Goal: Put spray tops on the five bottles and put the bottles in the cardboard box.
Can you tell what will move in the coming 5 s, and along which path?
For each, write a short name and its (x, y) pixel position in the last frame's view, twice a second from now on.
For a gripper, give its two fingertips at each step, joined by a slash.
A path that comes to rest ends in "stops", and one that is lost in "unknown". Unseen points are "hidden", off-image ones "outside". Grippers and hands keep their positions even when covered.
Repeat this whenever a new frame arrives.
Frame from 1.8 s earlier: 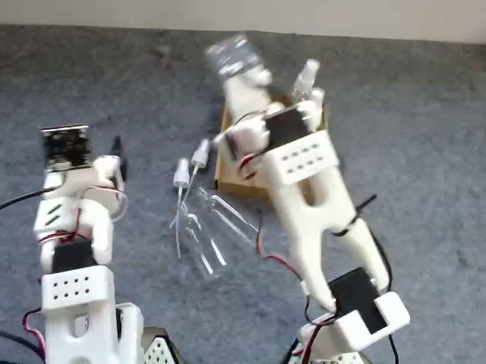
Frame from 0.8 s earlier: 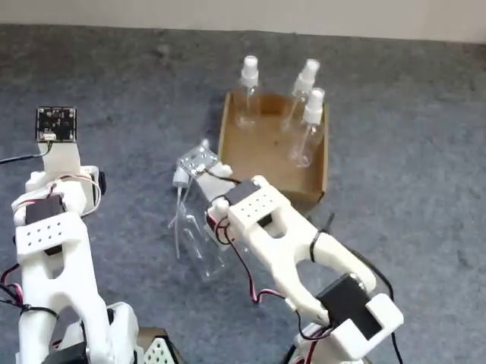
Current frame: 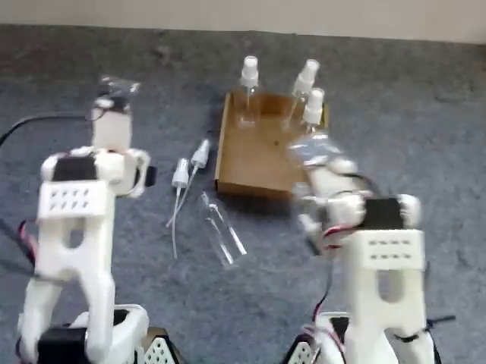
clear plastic bottle: (308, 212) (387, 232) (390, 234) (390, 234) (390, 234) (391, 233) (395, 232) (389, 230) hidden hidden hidden
white spray top with tube: (178, 199) (178, 199) (190, 200) (190, 201) (186, 201) (166, 194) (150, 200) (139, 213) (137, 223) stops
white spray top with tube: (192, 176) (192, 176) (205, 179) stops
left gripper: (151, 177)/(115, 173) (178, 164)/(149, 161) (186, 173)/(160, 170) (183, 158)/(156, 154) (195, 171)/(168, 166) (184, 178)/(168, 174) (170, 179)/(155, 176) (159, 184)/(145, 180) stops
right gripper: (305, 232)/(327, 221) (378, 246)/(400, 237) (373, 256)/(402, 240) (373, 256)/(402, 240) (373, 256)/(402, 240) (374, 254)/(404, 239) (381, 247)/(409, 239) (378, 228)/(405, 227) (366, 228)/(396, 230) (360, 241)/(393, 243) (359, 249)/(393, 251)

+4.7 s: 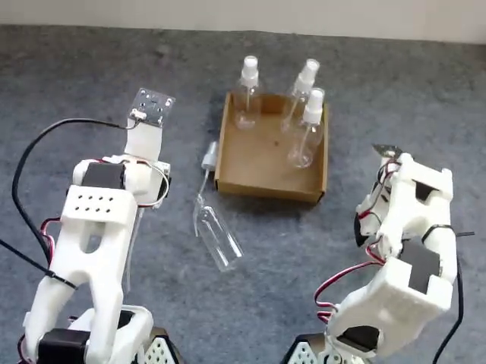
clear plastic bottle: hidden hidden hidden hidden hidden (436, 214) (433, 202) (430, 190) (303, 217) (221, 235) (210, 238)
white spray top with tube: (137, 223) (138, 224) (138, 224) (138, 224) (138, 224) (138, 224) (136, 215) (133, 206) (109, 197) (100, 187) (114, 175)
left gripper: (157, 186)/(144, 183) (158, 187)/(144, 184) (158, 188)/(144, 185) (158, 188)/(144, 185) (158, 188)/(144, 185) (158, 188)/(144, 185) (156, 173)/(140, 170) (153, 157)/(137, 155) (115, 151)/(84, 158) (97, 143)/(60, 154) (110, 131)/(77, 141)
right gripper: (359, 243)/(392, 245) (360, 253)/(393, 255) (360, 264)/(394, 265) (401, 217)/(436, 225) (402, 219)/(439, 226) (408, 206)/(438, 213) (405, 181)/(436, 189) (402, 156)/(433, 165) (280, 201)/(306, 192) (203, 231)/(227, 211) (194, 238)/(219, 216)

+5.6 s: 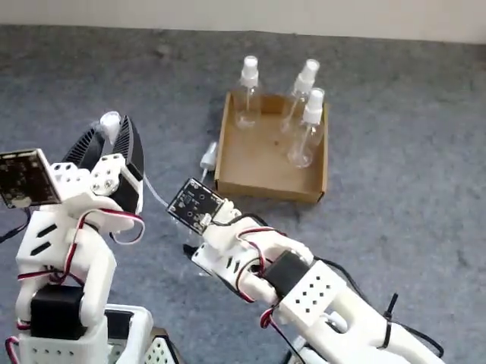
clear plastic bottle: (195, 241) (194, 240) (203, 226) (222, 191) (240, 156) (239, 140) (219, 138) (227, 152) (223, 145) (227, 161) (234, 161)
white spray top with tube: (131, 161) (147, 172) (173, 186) (201, 159) (226, 126) (228, 106) (208, 101) (216, 117) (213, 111) (217, 129) (226, 129)
left gripper: (126, 116)/(98, 125) (147, 131)/(118, 137) (172, 149)/(147, 153) (189, 163)/(159, 164) (206, 176)/(168, 173) (224, 190)/(171, 172) (219, 184)/(162, 165) (208, 173)/(151, 159) (215, 188)/(164, 167) (218, 183)/(163, 159) (224, 182)/(164, 152)
right gripper: (184, 247)/(209, 223) (181, 244)/(207, 221) (179, 227)/(209, 203) (196, 190)/(229, 169) (213, 152)/(250, 137) (208, 130)/(252, 121) (188, 132)/(231, 120) (198, 148)/(240, 134) (194, 138)/(235, 127) (201, 154)/(239, 142) (207, 154)/(249, 140)

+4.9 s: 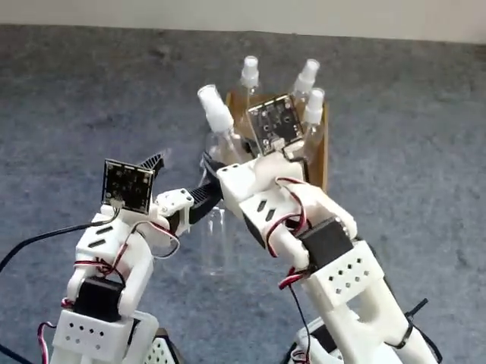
clear plastic bottle: (232, 163) (246, 140) (257, 125) (254, 139) (250, 138) (247, 136) (247, 136) (248, 135) (247, 137) stops
white spray top with tube: (223, 130) (241, 109) (255, 98) (252, 115) (248, 114) (245, 114) (245, 113) (246, 113) (246, 114) (247, 118) (248, 120)
left gripper: (223, 184)/(164, 152) (221, 175)/(159, 156) (205, 169)/(150, 162) (191, 165)/(146, 162) stops
right gripper: (204, 153)/(246, 141) (222, 137)/(262, 124) (236, 118)/(272, 112) (234, 130)/(268, 124) (231, 128)/(265, 122) (228, 126)/(263, 121) (227, 126)/(263, 121) (228, 125)/(265, 121) (228, 126)/(268, 122) (226, 127)/(269, 122) (221, 134)/(266, 123)

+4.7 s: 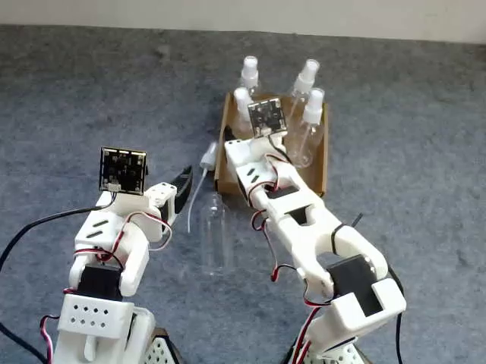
clear plastic bottle: (216, 237) (216, 237) hidden hidden (253, 239) (337, 222) (393, 213) (388, 219) (384, 224) stops
white spray top with tube: (202, 178) (202, 178) (202, 178) (202, 178) (202, 178) (202, 178) (202, 178) (203, 179) (197, 176) (185, 171) (164, 191)
left gripper: (191, 165)/(146, 162) (188, 164)/(143, 162) (145, 168)/(106, 168) (124, 169)/(86, 170) (133, 167)/(94, 166) (168, 160)/(130, 154) (197, 159)/(165, 151) (208, 162)/(181, 153) (213, 163)/(190, 155) (208, 164)/(191, 157) (183, 185)/(167, 179)
right gripper: (226, 127)/(269, 122) (217, 139)/(263, 124) (204, 204)/(245, 188) (210, 244)/(243, 230) (230, 245)/(257, 230) (322, 234)/(349, 227) (377, 228)/(406, 227) (372, 231)/(401, 230) (367, 233)/(396, 231) stops

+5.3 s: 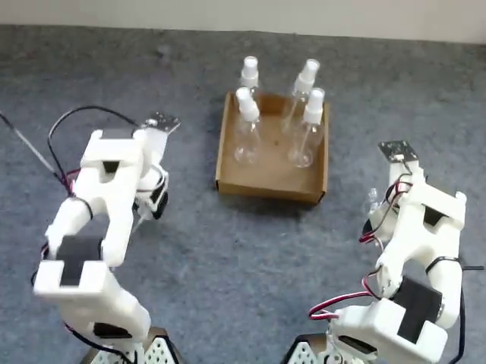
clear plastic bottle: (384, 224) (384, 224) (382, 227) (382, 227) (384, 222) (387, 215) hidden hidden hidden hidden (288, 209)
white spray top with tube: (139, 224) (154, 246) (146, 238) (155, 233) (159, 233) (161, 235) (161, 235) (161, 235) (161, 235) (150, 212) (126, 170)
left gripper: (157, 216)/(137, 209) (174, 215)/(149, 209) (172, 220)/(156, 214) (177, 207)/(161, 202) (179, 206)/(164, 202) (181, 209)/(166, 203) (181, 209)/(166, 203) (181, 209)/(166, 203) (181, 209)/(166, 203) (169, 174)/(151, 171) (135, 123)/(107, 130)
right gripper: (367, 233)/(396, 231) (367, 233)/(396, 231) (366, 243)/(395, 237) (366, 243)/(395, 237) (367, 230)/(396, 227) (368, 215)/(397, 215) (378, 219)/(419, 221) (378, 217)/(420, 220) (377, 211)/(418, 214) (353, 185)/(385, 185) (275, 188)/(303, 178)

